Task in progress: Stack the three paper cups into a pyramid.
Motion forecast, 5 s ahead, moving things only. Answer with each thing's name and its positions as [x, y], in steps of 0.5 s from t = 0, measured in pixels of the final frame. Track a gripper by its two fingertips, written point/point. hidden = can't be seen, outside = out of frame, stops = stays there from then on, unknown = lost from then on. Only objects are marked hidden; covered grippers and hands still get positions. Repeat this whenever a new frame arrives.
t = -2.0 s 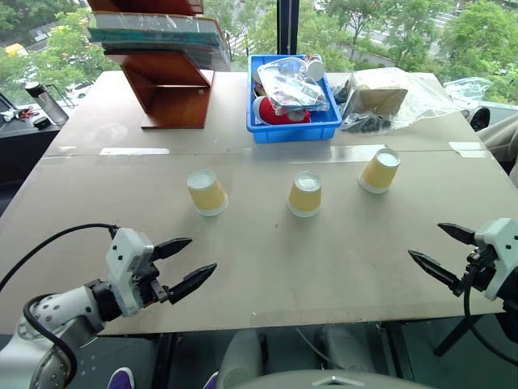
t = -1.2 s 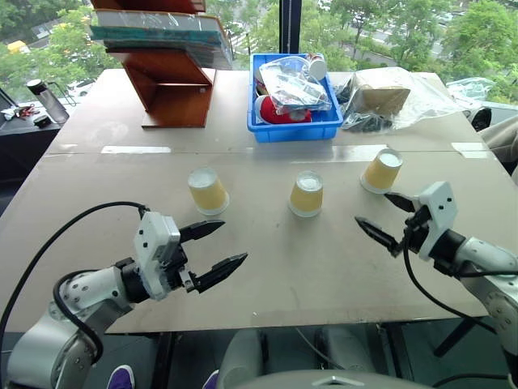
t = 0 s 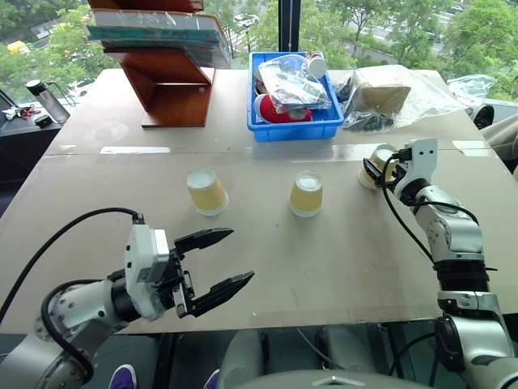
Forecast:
yellow paper cup: [379, 168] [380, 169] [363, 198] [344, 221] [344, 223] [348, 226] stops
yellow paper cup: [305, 194] [305, 194] [305, 194] [305, 194] [307, 194] [310, 194] [312, 194] [312, 194] [313, 192] [304, 207] [303, 222]
left gripper: [235, 230]/[254, 272] [231, 232]/[253, 275] [230, 234]/[250, 277] [230, 237]/[248, 280] [228, 233]/[248, 272] [242, 215]/[263, 247] [278, 192]/[296, 217] [300, 179]/[318, 204] [310, 177]/[326, 197] [300, 199]/[316, 214] [298, 215]/[313, 229]
right gripper: [391, 153]/[363, 159] [390, 156]/[369, 160] [370, 181]/[350, 196] [350, 200]/[331, 224] [353, 200]/[335, 230] [373, 207]/[356, 247] [402, 215]/[385, 261] [409, 220]/[391, 266] [409, 223]/[388, 270] [400, 225]/[380, 272] [396, 227]/[376, 272]

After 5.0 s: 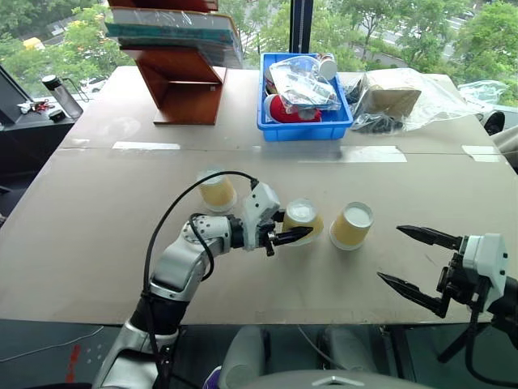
yellow paper cup: [303, 222] [310, 226] [311, 231] stops
yellow paper cup: [217, 190] [217, 189] [216, 190] [215, 190] [217, 189] [217, 189] [219, 188] [245, 181] [316, 176] [343, 194] [349, 200]
left gripper: [298, 215]/[313, 229] [304, 216]/[319, 235] [299, 215]/[312, 243] [243, 204]/[262, 228] [193, 187]/[221, 201] [198, 181]/[227, 193] [207, 177]/[234, 187] [236, 171]/[254, 180] [310, 166]/[323, 181] [340, 181]/[352, 200] [332, 183]/[344, 204]
right gripper: [396, 227]/[376, 272] [406, 232]/[386, 278] [423, 232]/[403, 280] [413, 227]/[394, 280] [401, 224]/[384, 278] [403, 225]/[384, 277] [407, 218]/[385, 269] [408, 222]/[385, 271] [416, 227]/[388, 273] [422, 231]/[390, 276] [431, 236]/[398, 279]

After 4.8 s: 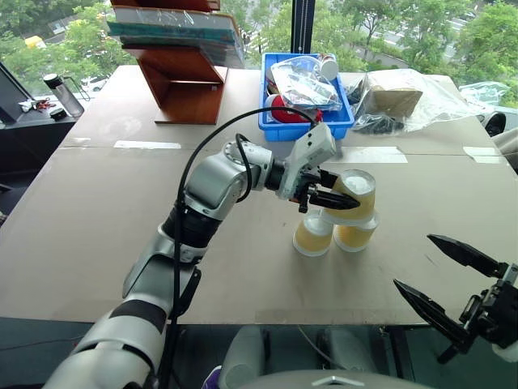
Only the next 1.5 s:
left gripper: [350, 184]/[360, 204] [305, 181]/[320, 203] [260, 179]/[279, 202] [238, 208]/[260, 229]
right gripper: [427, 236]/[393, 280] [437, 236]/[406, 278] [447, 236]/[418, 277] [465, 236]/[437, 274]

